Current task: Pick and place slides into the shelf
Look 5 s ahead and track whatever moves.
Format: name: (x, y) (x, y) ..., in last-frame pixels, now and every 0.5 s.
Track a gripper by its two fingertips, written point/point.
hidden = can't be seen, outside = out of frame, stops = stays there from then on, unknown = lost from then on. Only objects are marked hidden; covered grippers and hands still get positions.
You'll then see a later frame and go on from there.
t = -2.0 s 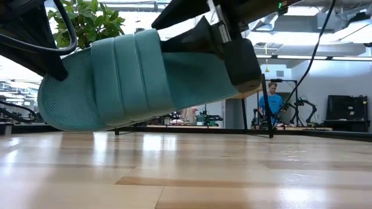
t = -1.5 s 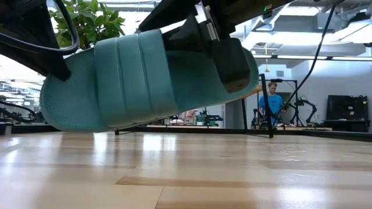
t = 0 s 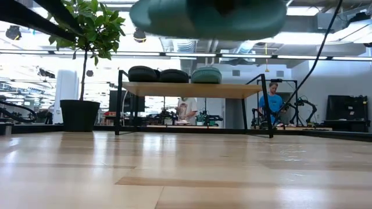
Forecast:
teal slide sandal: (208, 13) (230, 4) (239, 16) (241, 35) (246, 30) (242, 45) (240, 59) (241, 65) (242, 71) (240, 72) (238, 72)
robot's left gripper: (82, 37)/(78, 43) (115, 41)/(113, 45) (120, 74)/(118, 78) (113, 84)/(111, 88) (129, 73)/(127, 77) (141, 74)/(140, 78) (140, 86)/(139, 89) (138, 89)/(137, 92) (137, 89)/(136, 92) (134, 93)/(134, 96) (135, 93)/(134, 96)
robot's right gripper: outside outside (249, 6)/(250, 6) (246, 22)/(247, 22) (253, 19)/(253, 19) (245, 44)/(245, 44) (246, 55)/(246, 55) (245, 62)/(245, 62) (250, 65)/(250, 65) (245, 67)/(245, 67) (243, 68)/(243, 68)

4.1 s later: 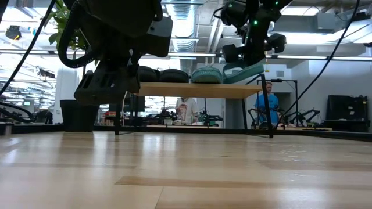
robot's left gripper: (136, 90)/(135, 93) (134, 93)/(134, 96) (135, 93)/(134, 97) (136, 94)/(135, 97) (137, 94)/(136, 98) (137, 94)/(136, 97) (137, 94)/(136, 97) (137, 94)/(136, 97) (141, 91)/(140, 94) (142, 90)/(142, 93) (143, 92)/(143, 95)
robot's right gripper: (248, 67)/(248, 67) (244, 67)/(244, 67) (243, 68)/(244, 68) (243, 71)/(245, 70) (242, 71)/(247, 70) (242, 74)/(247, 73) (242, 75)/(249, 72) (244, 72)/(251, 67) (240, 24)/(243, 23) (237, 43)/(237, 43) (224, 68)/(224, 68)

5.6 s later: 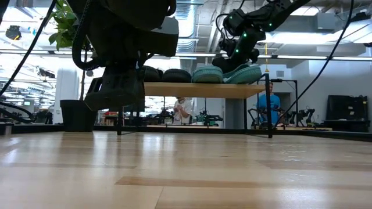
robot's left gripper: (141, 97)/(140, 100) (141, 97)/(140, 100) (144, 98)/(144, 101) (145, 98)/(145, 102) (145, 99)/(145, 102) (145, 99)/(145, 102) (146, 99)/(146, 102) (148, 100)/(148, 103) (154, 83)/(155, 86) outside outside
robot's right gripper: (226, 78)/(226, 78) (220, 61)/(220, 61) (253, 52)/(253, 52) (265, 68)/(265, 68) (261, 71)/(261, 71) (258, 61)/(258, 61) (236, 66)/(236, 66) (249, 86)/(249, 86) (240, 60)/(240, 60) (217, 28)/(217, 28) (227, 48)/(227, 48)

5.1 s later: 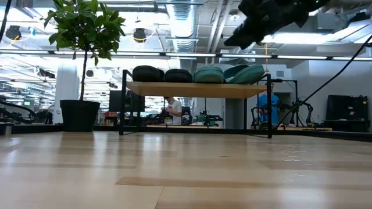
robot's left gripper: outside outside outside outside outside (59, 5)/(54, 3) (75, 40)/(72, 38) stops
robot's right gripper: (226, 44)/(226, 44) outside outside (311, 11)/(311, 11) (316, 35)/(316, 35) (317, 40)/(317, 40) stops

